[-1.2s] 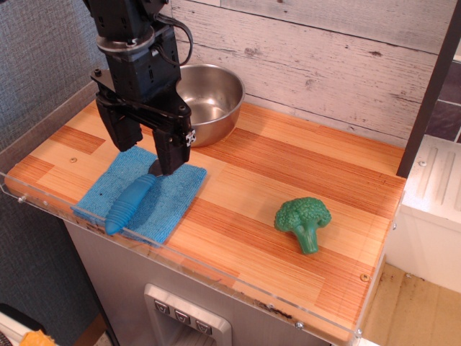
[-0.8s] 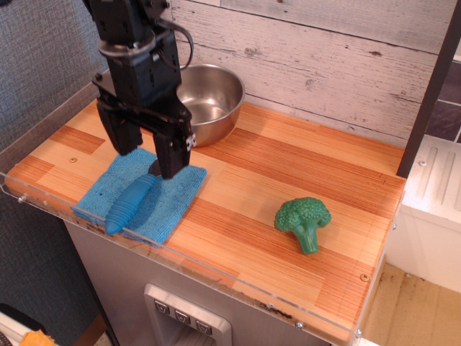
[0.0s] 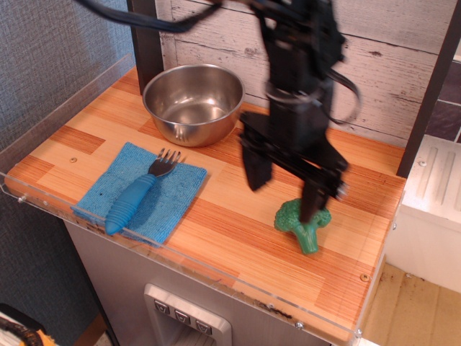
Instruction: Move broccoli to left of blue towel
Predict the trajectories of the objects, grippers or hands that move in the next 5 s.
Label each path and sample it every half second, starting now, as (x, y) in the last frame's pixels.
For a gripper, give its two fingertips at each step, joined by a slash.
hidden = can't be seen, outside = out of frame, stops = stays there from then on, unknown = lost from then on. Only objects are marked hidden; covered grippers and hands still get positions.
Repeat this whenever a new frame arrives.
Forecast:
green toy broccoli: (303, 221) (306, 223) (313, 221) (317, 213) (317, 213) (317, 213) (316, 212) (321, 214) (318, 201) (243, 127) (134, 80)
black robot gripper: (257, 187)/(307, 219) (277, 215)/(328, 247) (274, 197)/(318, 221) (245, 133)/(264, 139) (236, 147)/(255, 154) (262, 174)/(309, 194) (281, 188)/(338, 210) (293, 205)/(348, 222) (290, 199)/(341, 214) (216, 126)/(266, 141) (112, 80)/(158, 94)

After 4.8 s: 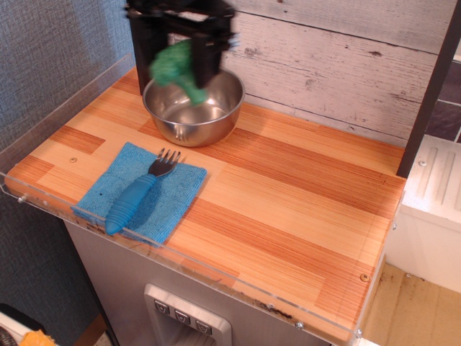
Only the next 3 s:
green toy broccoli: (178, 69) (81, 94) (31, 107) (43, 120) (59, 135) (76, 141) (79, 141)
black robot gripper: (152, 71)/(202, 85) (62, 91)/(104, 106) (14, 102)/(50, 116) (25, 117)/(58, 131) (41, 132)/(75, 145) (53, 114)/(91, 130) (61, 65)/(106, 87)

